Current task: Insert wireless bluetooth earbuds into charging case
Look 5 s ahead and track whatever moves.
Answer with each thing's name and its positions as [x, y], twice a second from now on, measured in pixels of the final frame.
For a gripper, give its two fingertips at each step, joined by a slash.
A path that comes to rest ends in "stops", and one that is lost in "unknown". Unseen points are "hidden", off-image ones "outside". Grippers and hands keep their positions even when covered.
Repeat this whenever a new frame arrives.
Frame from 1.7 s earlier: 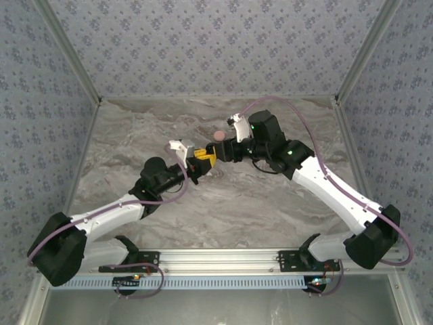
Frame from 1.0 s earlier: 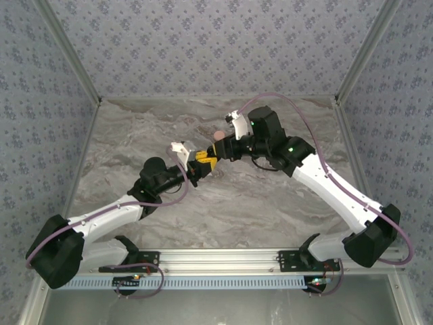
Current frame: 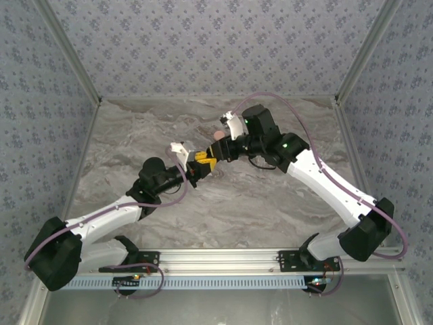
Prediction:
black round charging case: [214, 153] [216, 152] [218, 151] [220, 152] [222, 153] [222, 152] [222, 153] [221, 150] [224, 150] [222, 157] [220, 158]
black earbud: [210, 151] [213, 150] [216, 149] [219, 149] [221, 150] hidden hidden hidden hidden hidden hidden
robot's left gripper: [212, 155]/[214, 158] [212, 155]/[214, 158] [213, 155]/[215, 157] [219, 153]/[220, 156] [220, 153]/[222, 157] [221, 153]/[222, 156] [220, 151]/[221, 154] [219, 149]/[221, 152] [222, 150]/[226, 151] [220, 159]/[224, 158] [219, 159]/[223, 158]
robot's right gripper: [210, 150]/[214, 148] [207, 154]/[212, 151] [227, 141]/[231, 139] [234, 147]/[235, 147] [226, 148]/[227, 147] [225, 147]/[226, 147] [227, 148]/[228, 147] [235, 148]/[237, 147] [247, 151]/[250, 150] [249, 153]/[252, 153] [250, 154]/[252, 154]

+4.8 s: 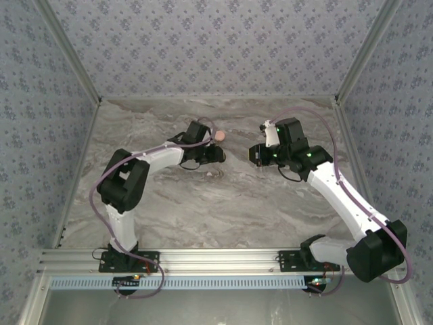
robot's left gripper: [219, 157]/[223, 156] [220, 159]/[224, 158] [214, 161]/[223, 160] [202, 152]/[215, 151] [168, 148]/[184, 148] [139, 150]/[158, 149] [125, 156]/[150, 155] [133, 157]/[157, 158] [137, 154]/[160, 156] [134, 153]/[157, 155] [129, 160]/[151, 160]
robot's right gripper: [249, 154]/[252, 154] [250, 155]/[252, 155] [250, 155]/[253, 155] [257, 157]/[265, 157] [283, 159]/[295, 161] [302, 164]/[319, 168] [302, 165]/[320, 170] [299, 162]/[318, 165] [294, 162]/[312, 163] [291, 158]/[309, 159] [288, 158]/[307, 158]

